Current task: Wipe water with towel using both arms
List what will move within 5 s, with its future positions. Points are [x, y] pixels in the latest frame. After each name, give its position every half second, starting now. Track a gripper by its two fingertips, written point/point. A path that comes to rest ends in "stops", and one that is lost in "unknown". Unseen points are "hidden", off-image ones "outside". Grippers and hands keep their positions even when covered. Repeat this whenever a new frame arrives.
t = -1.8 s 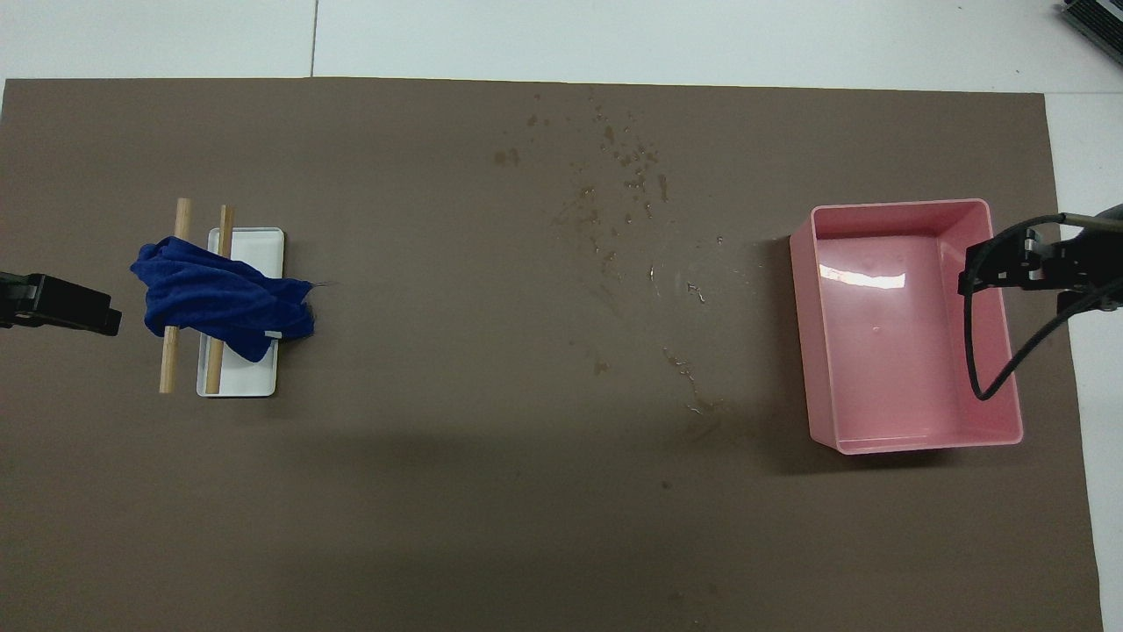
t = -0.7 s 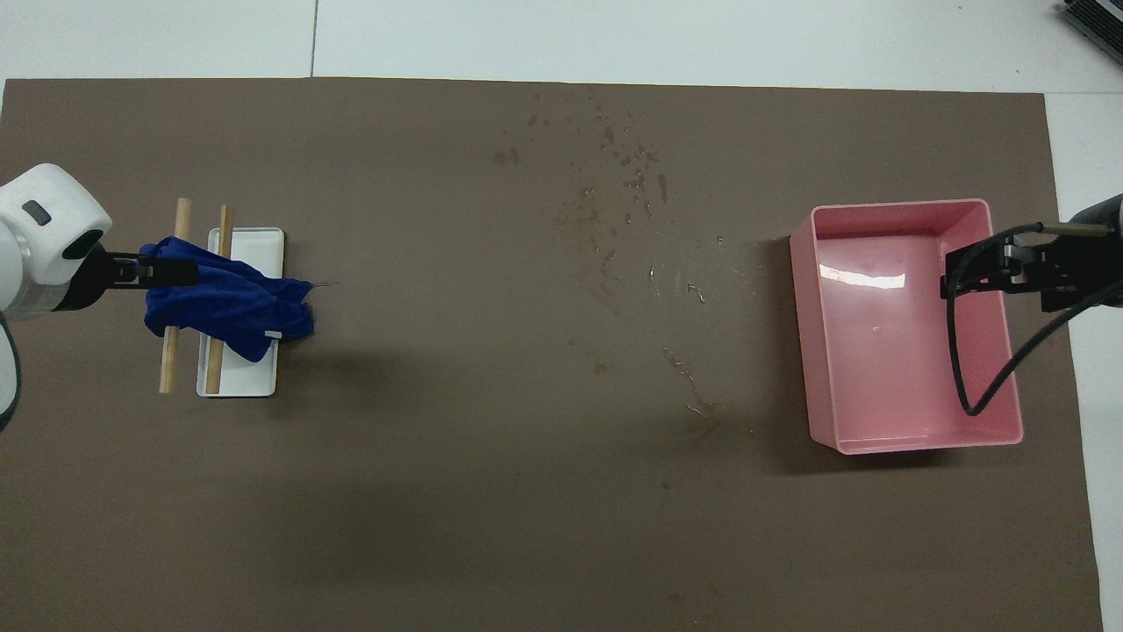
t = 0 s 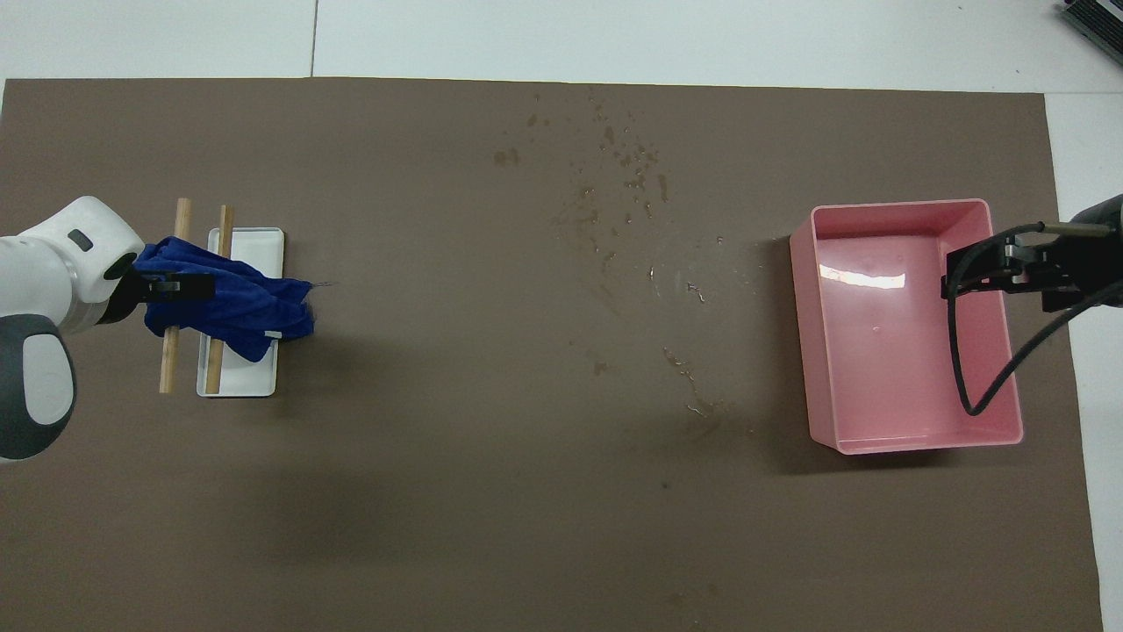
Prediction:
blue towel: [221, 297] [221, 295] [214, 295] [238, 286] [288, 277] [373, 268] [440, 270] [472, 270] [540, 269] [597, 289] [599, 303]
robot's left gripper: [213, 281]/[142, 281] [193, 283]/[164, 284] [176, 280]/[163, 281] [160, 265]/[147, 270] [246, 245]/[241, 258] [317, 228]/[318, 244] [389, 239]/[391, 256] [421, 238]/[423, 256] [490, 237]/[494, 255] [550, 258]/[556, 276] [574, 288]/[579, 307]
robot's right gripper: [1043, 301]/[946, 289] [1046, 301]/[950, 289] [1046, 301]/[950, 289] [1046, 301]/[950, 289] [1046, 301]/[950, 289] [1046, 301]/[950, 288] [1061, 313]/[966, 297] [923, 310]/[844, 260] [743, 300]/[704, 208] [647, 328]/[629, 235] [615, 330]/[607, 254]

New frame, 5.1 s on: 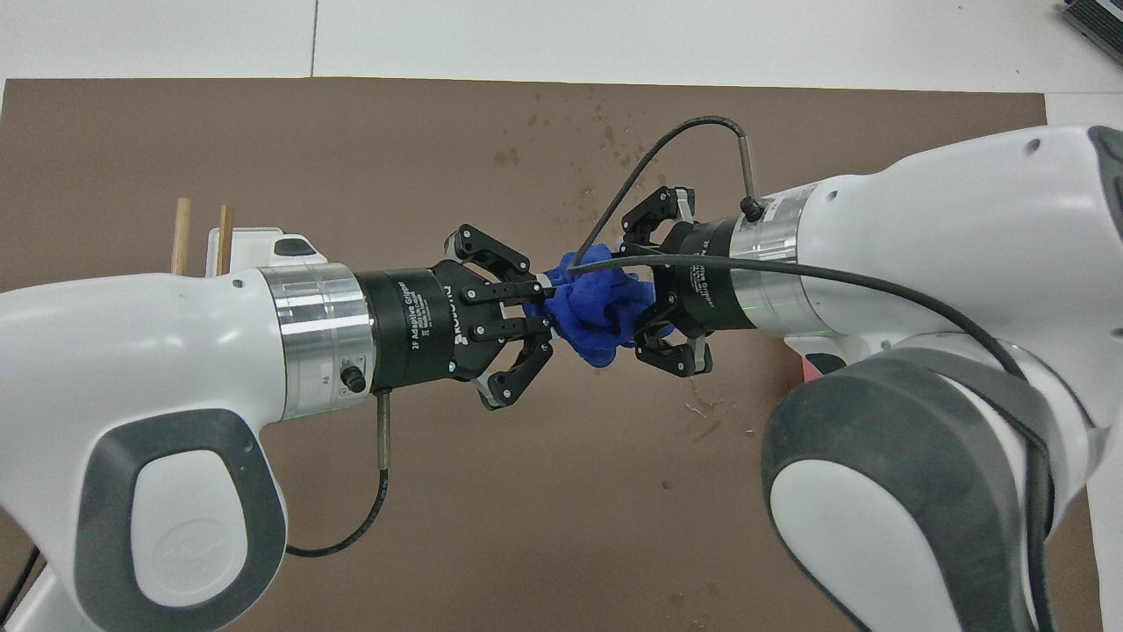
blue towel: [598, 305] [601, 304] [607, 283] [635, 229] [632, 178] [626, 152] [626, 181] [650, 260] [690, 361] [720, 436] [839, 408]
robot's left gripper: [574, 292]/[578, 310] [585, 301]/[590, 320] [585, 295]/[591, 319] [492, 226]/[515, 328] [378, 195]/[371, 292] [298, 222]/[245, 293] [250, 253]/[167, 289] [196, 274]/[101, 277] [186, 276]/[93, 272] [180, 278]/[86, 275] [181, 285]/[88, 277]
robot's right gripper: [613, 325]/[606, 260] [610, 302]/[608, 283] [620, 283]/[618, 266] [654, 219]/[650, 204] [642, 157]/[638, 145] [638, 127]/[633, 118] [633, 183]/[627, 176] [661, 270]/[655, 263] [702, 381]/[694, 375] [728, 456]/[719, 449] [845, 403]/[834, 395]

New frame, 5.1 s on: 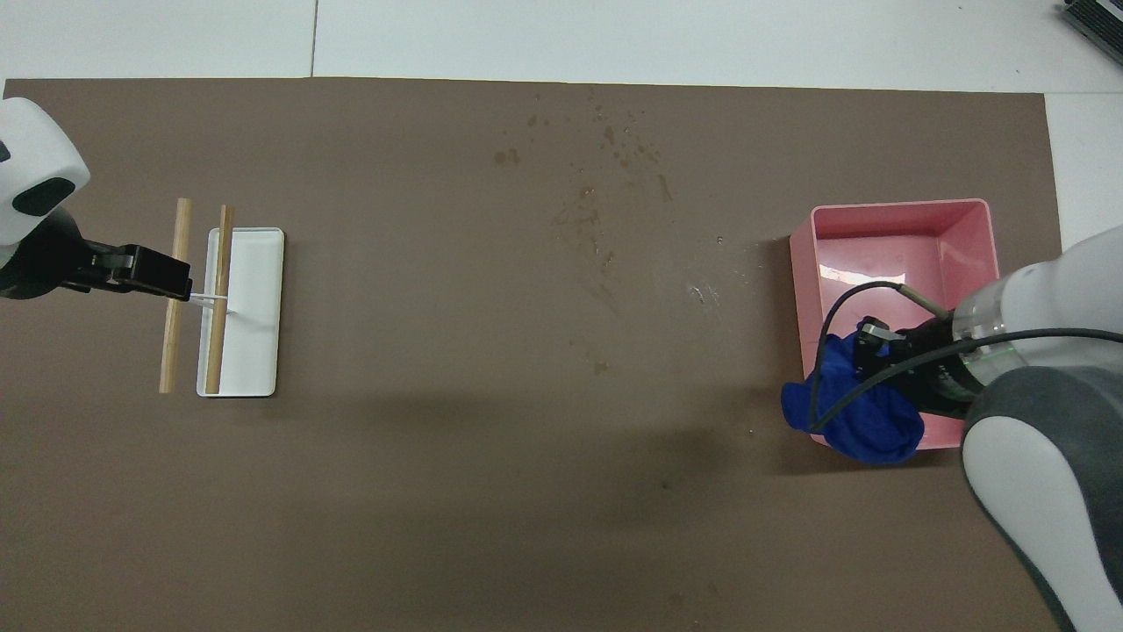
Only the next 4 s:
blue towel: [858, 402] [924, 370] [907, 369] [887, 354] stops
robot's left gripper: [183, 287]/[91, 278] [173, 287]/[80, 280] [172, 287]/[79, 280] [168, 287]/[74, 280] stops
robot's right gripper: [868, 391]/[856, 383] [934, 358]/[921, 353] [922, 358]/[910, 356] [926, 345]/[905, 341] [1019, 296]/[938, 288] [1058, 267]/[958, 265] [1067, 306]/[964, 300] stops

